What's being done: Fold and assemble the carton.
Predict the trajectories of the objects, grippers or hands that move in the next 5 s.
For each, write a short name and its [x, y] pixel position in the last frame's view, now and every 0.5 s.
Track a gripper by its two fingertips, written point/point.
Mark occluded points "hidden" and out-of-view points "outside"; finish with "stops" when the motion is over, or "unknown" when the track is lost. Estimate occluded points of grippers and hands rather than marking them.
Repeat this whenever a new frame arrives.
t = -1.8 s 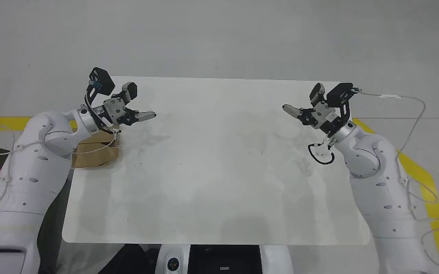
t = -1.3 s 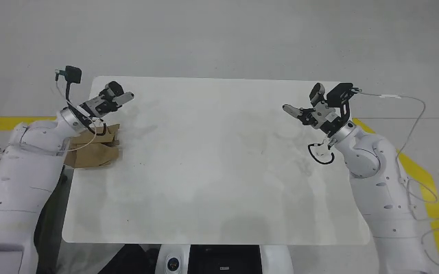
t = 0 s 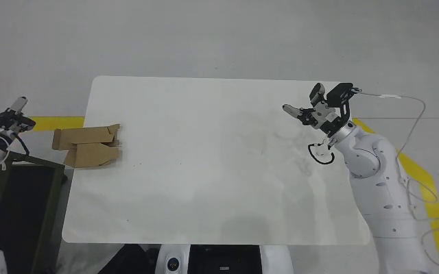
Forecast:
brown cardboard carton: [89, 146] [89, 146] [89, 146] [88, 138] [95, 123] [127, 112] [165, 110] [191, 123] [200, 142] [204, 153] [206, 158]
robot's left gripper: [28, 118]/[23, 97] [43, 139]/[39, 116] [62, 149]/[56, 130] [59, 131]/[59, 131] [61, 105]/[61, 105] [96, 83]/[96, 82] [148, 75]/[148, 75] [183, 89]/[183, 89] [195, 109]/[195, 109] [206, 122]/[206, 122] [208, 125]/[208, 125]
robot's right gripper: [282, 108]/[310, 87] [282, 108]/[310, 87] [282, 108]/[310, 87] [282, 108]/[310, 87] [282, 108]/[310, 87] [282, 108]/[310, 87] [282, 108]/[310, 87] [279, 112]/[306, 90] [249, 131]/[259, 109] [231, 150]/[233, 126] [219, 161]/[216, 136]

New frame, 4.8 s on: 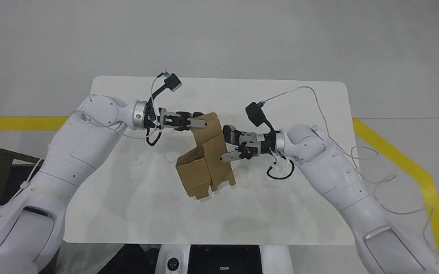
brown cardboard carton: [206, 158] [206, 159] [211, 150] [214, 141] [216, 131] [216, 127] [212, 141] [214, 162] [217, 164] [225, 142] [229, 120]
robot's left gripper: [208, 125]/[208, 125] [207, 125]/[208, 125] [202, 107]/[202, 119] [195, 119]/[195, 138] [197, 129]/[197, 148] [200, 140]/[200, 140] [194, 153]/[194, 153] [195, 171]/[196, 171] [195, 174]/[195, 174] [191, 141]/[187, 152] [191, 126]/[178, 126]
robot's right gripper: [222, 160]/[220, 134] [211, 158]/[210, 148] [212, 150]/[212, 150] [222, 128]/[222, 128] [224, 120]/[224, 120] [224, 120]/[224, 119] [244, 137]/[241, 122] [238, 158]/[235, 144] [233, 155]/[233, 154] [246, 134]/[246, 133] [248, 115]/[248, 115]

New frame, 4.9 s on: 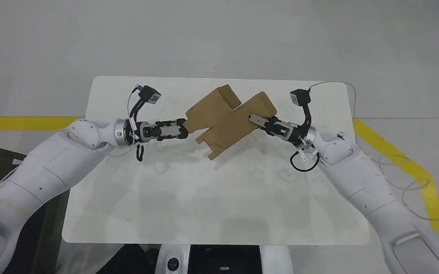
brown cardboard carton: [228, 121] [229, 119] [225, 121] [222, 123] [221, 124] [215, 126] [204, 133] [210, 146] [213, 152] [213, 155] [216, 156]
robot's left gripper: [189, 128]/[179, 130] [193, 125]/[179, 121] [192, 124]/[175, 116] [192, 121]/[186, 116] [194, 123]/[193, 121] [193, 122]/[193, 122] [194, 133]/[194, 133] [200, 145]/[200, 145] [203, 151]/[203, 151] [203, 154]/[203, 155] [203, 156]/[203, 156]
robot's right gripper: [248, 116]/[248, 116] [249, 114]/[249, 114] [244, 118]/[244, 118] [241, 119]/[241, 119] [240, 120]/[240, 120] [247, 121]/[247, 118] [262, 141]/[258, 127] [247, 151]/[238, 135] [235, 154]/[226, 140] [231, 155]/[225, 143] [224, 155]/[221, 149]

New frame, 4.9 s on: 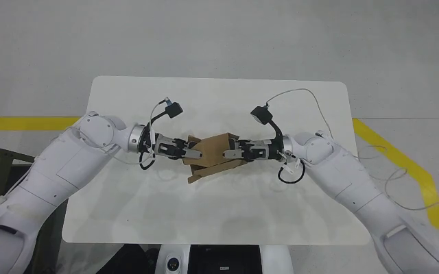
brown cardboard carton: [215, 155] [218, 157] [220, 154] [221, 152] [223, 149] [224, 148] [222, 151] [216, 160] [214, 161] [221, 148] [219, 146]
robot's left gripper: [203, 156]/[203, 156] [203, 160]/[203, 160] [202, 159]/[202, 162] [199, 149]/[189, 151] [205, 157]/[192, 158] [208, 155]/[198, 160] [197, 144]/[187, 143] [199, 143]/[188, 143] [197, 141]/[186, 140] [192, 140]/[181, 138] [196, 151]/[186, 150]
robot's right gripper: [224, 156]/[221, 149] [220, 157]/[218, 153] [217, 157]/[217, 157] [219, 152]/[219, 152] [215, 149]/[215, 149] [215, 150]/[215, 149] [220, 150]/[220, 150] [213, 161]/[213, 161] [212, 160]/[212, 160] [218, 148]/[218, 148] [215, 146]/[215, 145]

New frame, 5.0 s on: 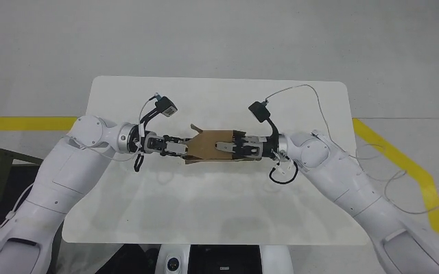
brown cardboard carton: [219, 146] [214, 135] [218, 136] [221, 137] [222, 141] [220, 145] [214, 145] [209, 145] [208, 143] [213, 135] [215, 132]
robot's left gripper: [196, 151]/[186, 150] [198, 160]/[188, 161] [198, 158]/[188, 159] [186, 143]/[177, 141] [171, 135]/[174, 135] [179, 134]/[186, 139] [185, 134]/[190, 141] [187, 132]/[191, 139] [187, 132]/[191, 137] [183, 135]/[189, 141] [183, 142]/[191, 151]
robot's right gripper: [215, 146]/[215, 145] [212, 135]/[212, 135] [204, 139]/[204, 139] [218, 136]/[218, 136] [224, 143]/[224, 143] [218, 145]/[218, 145] [214, 143]/[213, 142] [206, 147]/[206, 147] [203, 150]/[203, 149] [212, 136]/[212, 136] [210, 135]/[210, 135]

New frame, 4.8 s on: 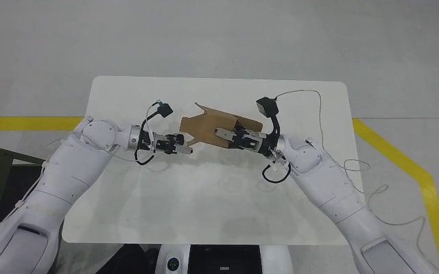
brown cardboard carton: [217, 129] [211, 135] [209, 142] [213, 151] [211, 149] [206, 148] [226, 137] [224, 138] [223, 138] [218, 139] [215, 140]
robot's left gripper: [184, 143]/[192, 152] [183, 137]/[189, 144] [185, 140]/[191, 148] [178, 126]/[182, 129] [184, 134]/[189, 139] [186, 137]/[191, 142] [180, 131]/[185, 135] [181, 135]/[187, 140] [180, 133]/[187, 135] [183, 135]/[188, 137] [186, 138]/[191, 140]
robot's right gripper: [215, 131]/[214, 130] [204, 142]/[204, 142] [204, 143]/[204, 143] [209, 155]/[209, 155] [206, 153]/[206, 153] [201, 153]/[201, 153] [219, 139]/[219, 139] [217, 140]/[217, 140] [212, 142]/[212, 142] [206, 143]/[206, 143] [202, 144]/[202, 144]

